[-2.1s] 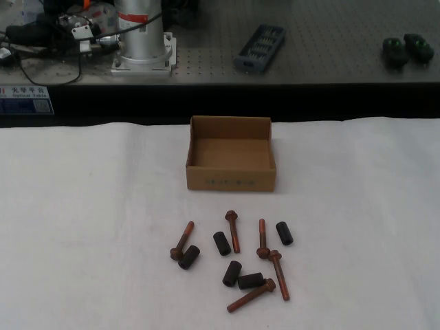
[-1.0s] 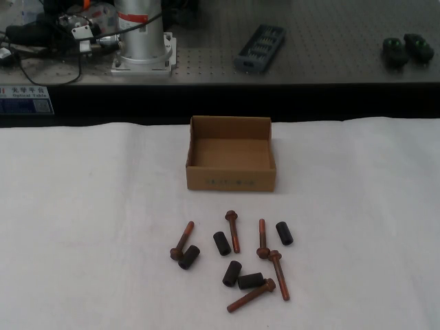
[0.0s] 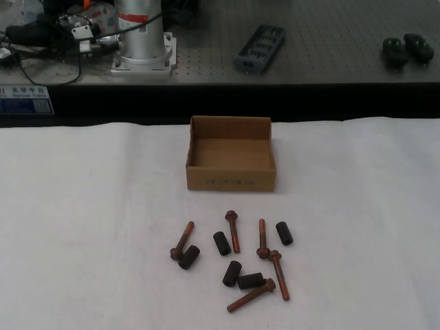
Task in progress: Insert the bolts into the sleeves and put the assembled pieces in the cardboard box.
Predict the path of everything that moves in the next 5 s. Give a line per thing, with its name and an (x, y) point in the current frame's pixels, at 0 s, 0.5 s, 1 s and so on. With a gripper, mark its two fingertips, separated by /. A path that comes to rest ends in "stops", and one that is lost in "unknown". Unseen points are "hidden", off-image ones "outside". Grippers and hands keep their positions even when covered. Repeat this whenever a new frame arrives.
robot's left gripper: outside outside outside outside outside outside outside outside outside (13, 329)/outside (13, 329)/outside
robot's right gripper: outside outside outside outside outside outside outside outside outside (332, 229)/(339, 232) (280, 224)/(287, 224)

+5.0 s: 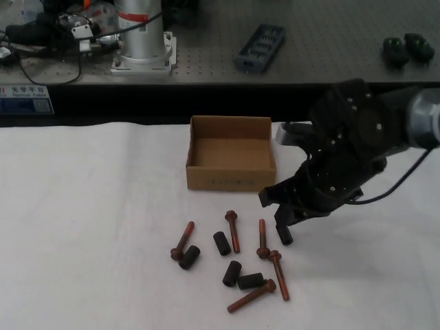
black cylindrical sleeve: (284, 233) (283, 234) (283, 234) (283, 234) (283, 236) (296, 245) (329, 262) (362, 279) (383, 286) (397, 286) (412, 285)
robot's left gripper: (13, 329)/outside (13, 329)/outside (9, 328)/outside (4, 326)/outside (2, 325)/outside (4, 320)/outside (15, 304)/(26, 321) (93, 281)/(95, 302) (225, 249)/(217, 268) (276, 275)/(263, 288) (274, 278)/(261, 289)
robot's right gripper: (280, 224)/(287, 224) (284, 235)/(299, 233) (278, 238)/(293, 235) (278, 244)/(292, 240) (281, 243)/(287, 241) (300, 248)/(306, 246) (357, 287)/(364, 284) (375, 302)/(382, 299) (398, 289)/(405, 285) (425, 297)/(432, 292) (426, 300)/(433, 296)

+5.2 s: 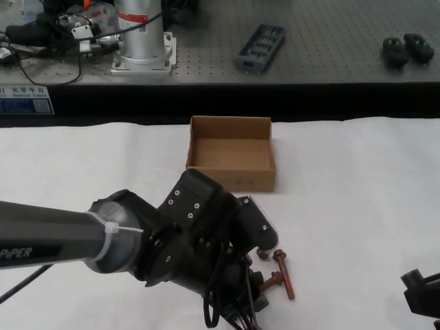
black cylindrical sleeve: (417, 285) (417, 285) (417, 285) (417, 285) (417, 285) (418, 285) (404, 277) (350, 241) (296, 187) (287, 147) (285, 140)
rusty flange bolt: (261, 289) (261, 289) (261, 289) (262, 289) (261, 289) (250, 287) (248, 252) (262, 167) (271, 96) (285, 60) (304, 69)
black cylindrical sleeve: (250, 279) hidden hidden hidden hidden hidden hidden (245, 269) stops
robot's left gripper: (277, 273)/(264, 284) (275, 278)/(262, 289) (290, 260)/(278, 271) (292, 261)/(279, 272) (286, 262)/(273, 273) (280, 265)/(275, 269) (266, 250)/(262, 254) (264, 100)/(263, 108) (285, 50)/(284, 60) (295, 8)/(296, 19) (317, 15)/(317, 27)
robot's right gripper: (426, 300)/(433, 296) (426, 300)/(433, 296) (426, 301)/(433, 296) (426, 301)/(433, 296) (426, 301)/(433, 296) (427, 299)/(435, 295) (425, 300)/(433, 295) (355, 259)/(360, 255) (289, 180)/(293, 179) (286, 153)/(289, 153) (285, 148)/(287, 147)

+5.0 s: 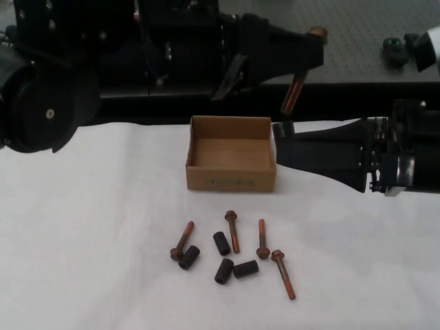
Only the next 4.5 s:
black cylindrical sleeve: (285, 140) (285, 137) (293, 131) (298, 129) stops
rusty flange bolt: (304, 69) (303, 73) (301, 72) (302, 70) (304, 70) (306, 71) (308, 74) (309, 77) (303, 75) (289, 67)
robot's left gripper: (317, 15)/(317, 27) (315, 23)/(316, 34) (315, 21)/(316, 33) (315, 19)/(316, 30) (315, 17)/(316, 28) (316, 17)/(317, 29) (340, 24)/(340, 36) (338, 23)/(339, 35) (307, 22)/(307, 33) (300, 15)/(301, 26)
robot's right gripper: (285, 148)/(287, 147) (285, 145)/(287, 145) (293, 137)/(295, 137) (299, 133)/(301, 133) (298, 144)/(300, 144) (298, 139)/(299, 139) (297, 142)/(298, 142) (297, 141)/(298, 141) stops

